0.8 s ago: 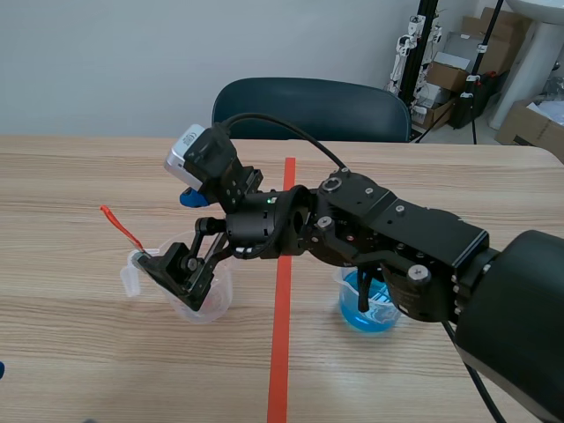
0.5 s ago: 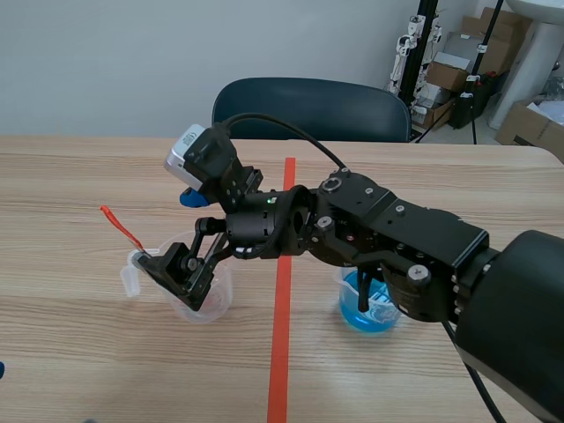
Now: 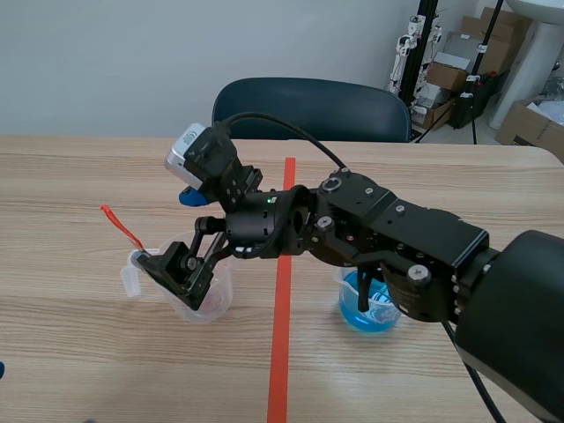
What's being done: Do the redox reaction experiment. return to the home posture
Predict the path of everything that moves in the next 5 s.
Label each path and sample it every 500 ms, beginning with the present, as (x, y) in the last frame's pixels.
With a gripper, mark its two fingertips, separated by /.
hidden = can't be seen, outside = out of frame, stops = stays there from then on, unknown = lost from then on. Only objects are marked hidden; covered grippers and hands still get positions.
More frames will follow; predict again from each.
metal strip with red ribbon: (161, 269) (161, 269) (162, 266) (190, 248) (208, 242) (219, 244) stops
robot's left gripper: (2, 376)/outside (2, 376)/outside (2, 376)/outside (2, 376)/outside outside outside outside outside outside outside outside
robot's right gripper: (145, 248)/(189, 195) (145, 248)/(189, 195) (146, 244)/(187, 195) (154, 228)/(177, 201) (142, 241)/(191, 185) (145, 197)/(193, 124) (244, 106)/(295, 40) (409, 94)/(471, 41) (506, 137)/outside (478, 90)/outside (432, 163)/(526, 80)

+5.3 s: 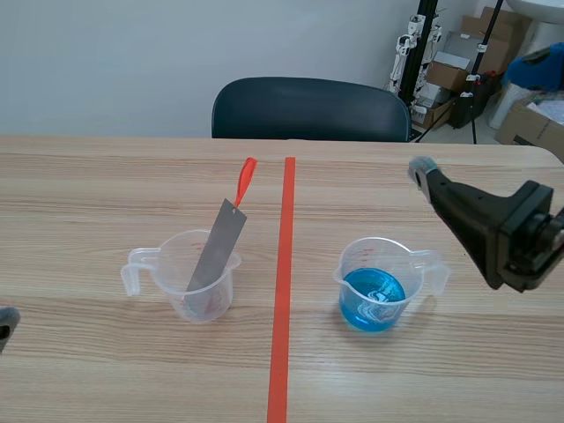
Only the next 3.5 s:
robot's left gripper: outside outside/(26, 328) outside/(32, 292) stops
robot's right gripper: (432, 155)/(529, 68) (424, 141)/(525, 50) stops

